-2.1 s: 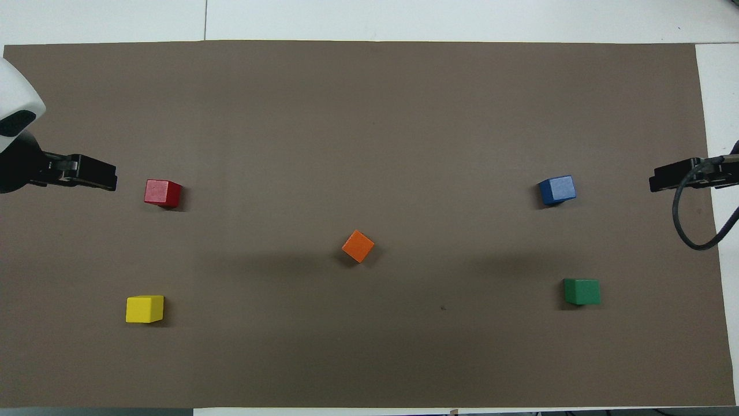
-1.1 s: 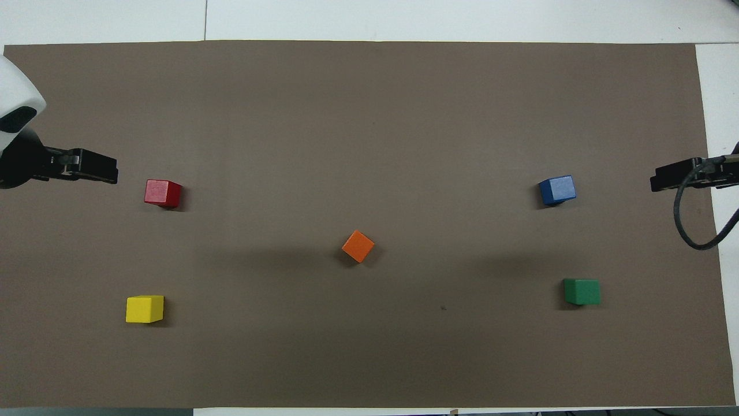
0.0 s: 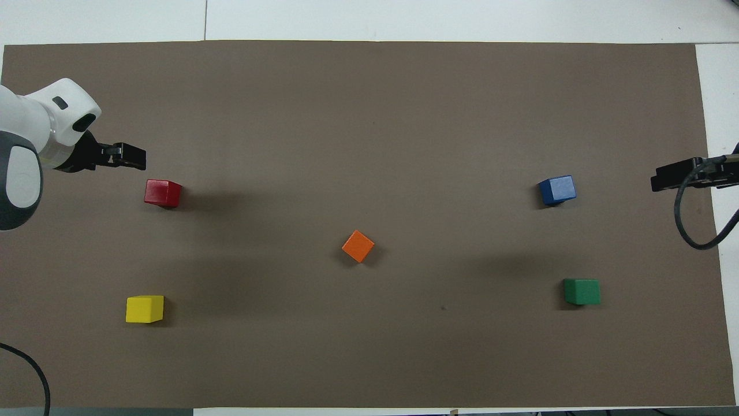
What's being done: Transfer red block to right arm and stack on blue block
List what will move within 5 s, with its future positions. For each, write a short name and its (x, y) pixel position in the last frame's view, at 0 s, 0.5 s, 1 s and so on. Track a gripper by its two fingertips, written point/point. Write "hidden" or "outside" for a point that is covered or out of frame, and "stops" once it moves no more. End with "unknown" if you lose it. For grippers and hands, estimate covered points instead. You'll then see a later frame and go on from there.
red block: (163, 193) (163, 193) (163, 193) (162, 193) (161, 194) (181, 184) (213, 169) (279, 178) (347, 181) (376, 171) (396, 172)
robot's left gripper: (139, 162)/(91, 162) (160, 176)/(116, 175) (172, 183)/(131, 182) (177, 187)/(137, 186) (176, 189)/(144, 188) (179, 182)/(157, 185) (222, 153)/(202, 169) (287, 157)/(273, 188) (358, 159)/(354, 195) (381, 146)/(386, 180) (395, 151)/(401, 185)
robot's right gripper: (718, 181)/(657, 183) (721, 181)/(660, 183) (723, 176)/(662, 178) (706, 179)/(648, 180) (634, 156)/(603, 156) (580, 148)/(576, 143) (557, 159)/(583, 152) (518, 142)/(553, 133) (478, 149)/(513, 138) (445, 159)/(479, 147) (435, 167)/(466, 155)

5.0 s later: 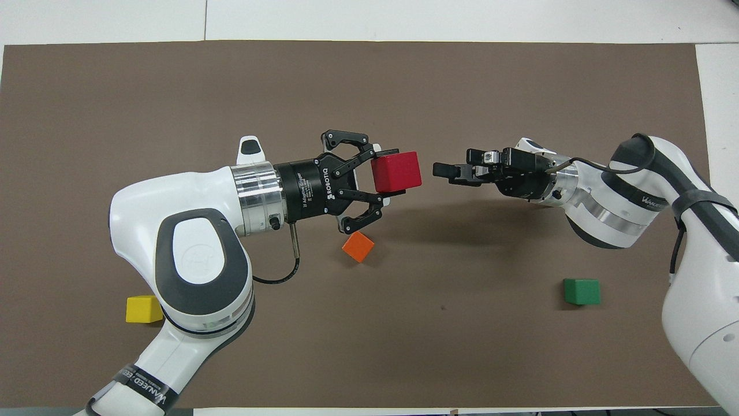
red block: (396, 172) (409, 182) (417, 190) (421, 191) (424, 191) (428, 189) (428, 188) (425, 186) (423, 186) (418, 188) (416, 188)
robot's left gripper: (396, 151)/(402, 185) (410, 163)/(416, 196) (417, 172)/(423, 205) (416, 172)/(422, 203) (418, 173)/(425, 204) (429, 170)/(436, 201) (426, 169)/(433, 199) (424, 168)/(431, 198) (423, 167)/(431, 197) (421, 157)/(434, 211) (407, 147)/(419, 201)
robot's right gripper: (435, 168)/(465, 156) (431, 176)/(460, 165) (421, 187)/(450, 177) (419, 190)/(446, 181) (419, 191)/(446, 181) (409, 194)/(433, 185) (408, 192)/(428, 184) (410, 189)/(425, 183) (409, 188)/(424, 183) (401, 192)/(414, 186) (401, 191)/(414, 185)

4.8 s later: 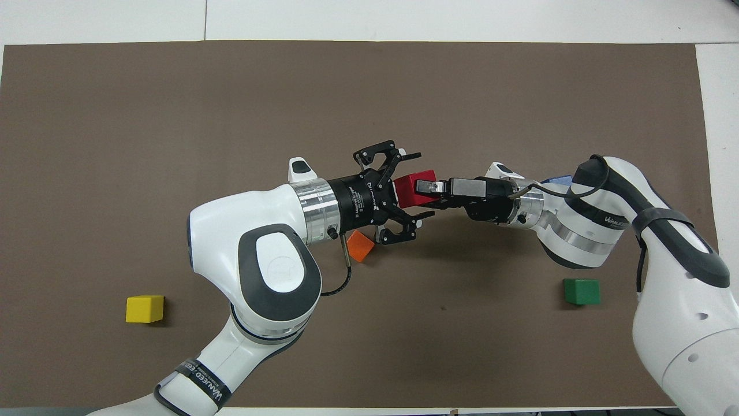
red block: (416, 190) (416, 184) (417, 180) (424, 157) (439, 136) (511, 131) (552, 148) (586, 169) (588, 163) (576, 173) (574, 184)
robot's left gripper: (418, 155)/(431, 208) (379, 135)/(389, 189) (314, 124)/(314, 176) (267, 134)/(252, 179) (224, 165)/(184, 188) (166, 181)/(115, 188) (138, 199)/(78, 201) (132, 208)/(70, 210) (139, 206)/(78, 206) (128, 196)/(66, 198) (133, 195)/(70, 196)
robot's right gripper: (401, 192)/(414, 186) (403, 187)/(414, 182) (404, 181)/(415, 175) (406, 159)/(412, 151) (427, 141)/(422, 129) (513, 136)/(496, 126) (582, 168)/(558, 163) (601, 173)/(574, 170) (594, 163)/(569, 167) (584, 178)/(561, 182) (581, 190)/(556, 189)

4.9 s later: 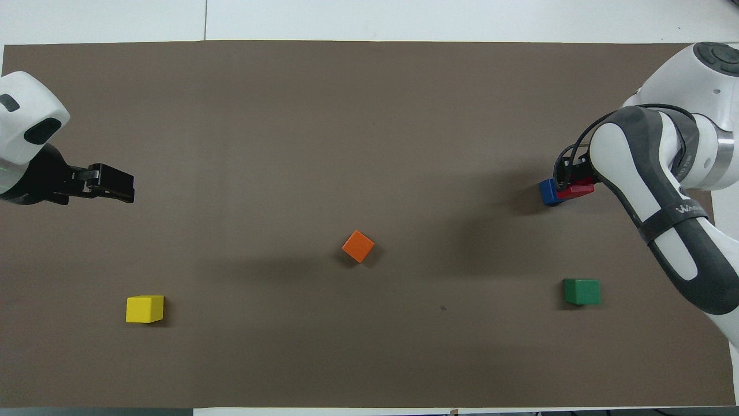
robot's right gripper: (581, 189)/(557, 188) (590, 191)/(565, 191) (578, 184)/(553, 186) (577, 186)/(553, 189) (581, 187)/(557, 189) (582, 187)/(556, 189) (592, 184)/(551, 189) (601, 171)/(556, 176) (658, 152)/(603, 156) (709, 176)/(648, 178) (723, 176)/(662, 176)

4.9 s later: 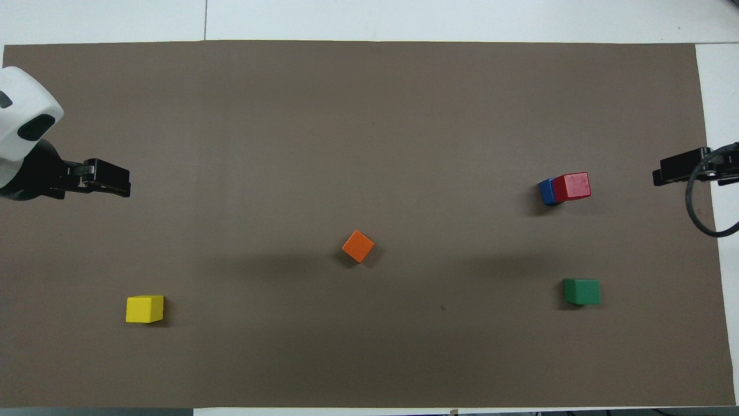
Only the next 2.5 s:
robot's right gripper: (722, 177)/(661, 177) (728, 175)/(667, 175) outside/(697, 174) outside/(690, 173) outside/(678, 174) (738, 174)/(673, 174)

